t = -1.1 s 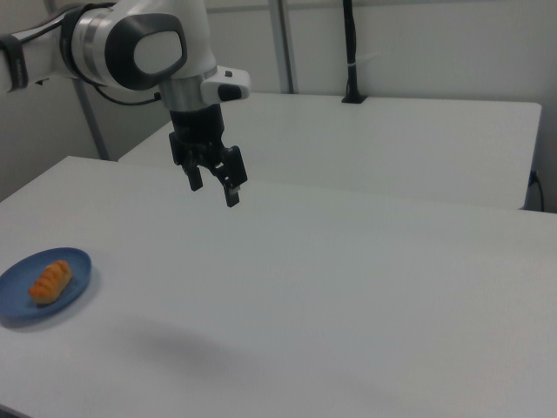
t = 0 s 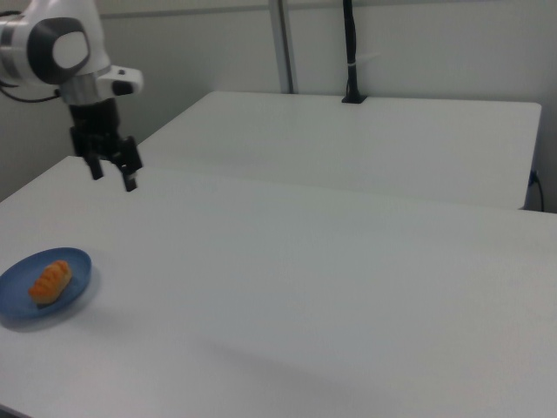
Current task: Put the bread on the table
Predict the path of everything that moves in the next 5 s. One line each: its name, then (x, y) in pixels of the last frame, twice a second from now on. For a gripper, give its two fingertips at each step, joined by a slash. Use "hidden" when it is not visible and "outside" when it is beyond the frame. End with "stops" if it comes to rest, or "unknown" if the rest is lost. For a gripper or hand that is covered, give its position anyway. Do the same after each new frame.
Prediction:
golden bread loaf: (50, 282) (50, 282) (50, 282) (51, 276) (53, 258) (56, 241) (138, 221) (227, 202) (341, 248) (390, 279) (413, 301)
gripper: (131, 191)/(100, 181) (80, 219)/(51, 210) (58, 263)/(30, 253) (58, 290)/(31, 285) (50, 291)/(43, 290) (54, 252)/(49, 251) (111, 212)/(106, 211) (218, 211)/(213, 210) (344, 252)/(339, 251) (413, 304)/(407, 302) (433, 318)/(413, 316)

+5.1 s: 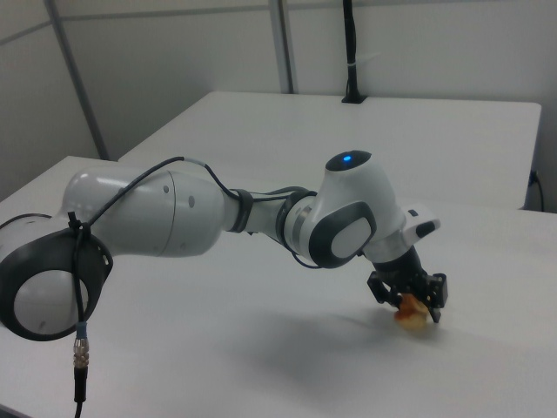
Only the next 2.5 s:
gripper: (436, 320)/(410, 318) (443, 324)/(399, 321) (454, 311)/(409, 309) (456, 300)/(410, 297) (348, 239)/(311, 227) (215, 210)/(180, 197)

